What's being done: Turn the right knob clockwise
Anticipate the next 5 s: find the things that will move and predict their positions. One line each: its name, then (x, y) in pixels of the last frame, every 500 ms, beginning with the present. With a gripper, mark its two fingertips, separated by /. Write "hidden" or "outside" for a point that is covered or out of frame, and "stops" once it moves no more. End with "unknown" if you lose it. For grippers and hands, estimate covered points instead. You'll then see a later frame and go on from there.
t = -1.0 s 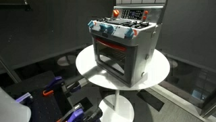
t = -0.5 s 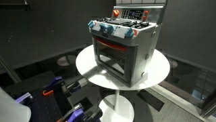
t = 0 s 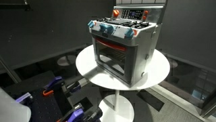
black robot gripper: outside outside outside outside outside (128, 3)/(140, 7) (127, 10)/(138, 16) (125, 17)/(136, 24) (124, 21)/(135, 28) (125, 25)/(135, 32) (125, 26)/(134, 33)

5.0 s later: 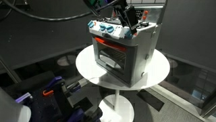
black robot gripper: (125, 26)/(134, 33) (125, 27)/(134, 34) (127, 30)/(132, 34) (128, 31)/(131, 32) (129, 31)/(130, 32) (129, 31)/(130, 33) (130, 31)/(129, 33) (133, 29)/(130, 36) (135, 26)/(131, 36) (134, 17)/(131, 29) (132, 6)/(130, 16)

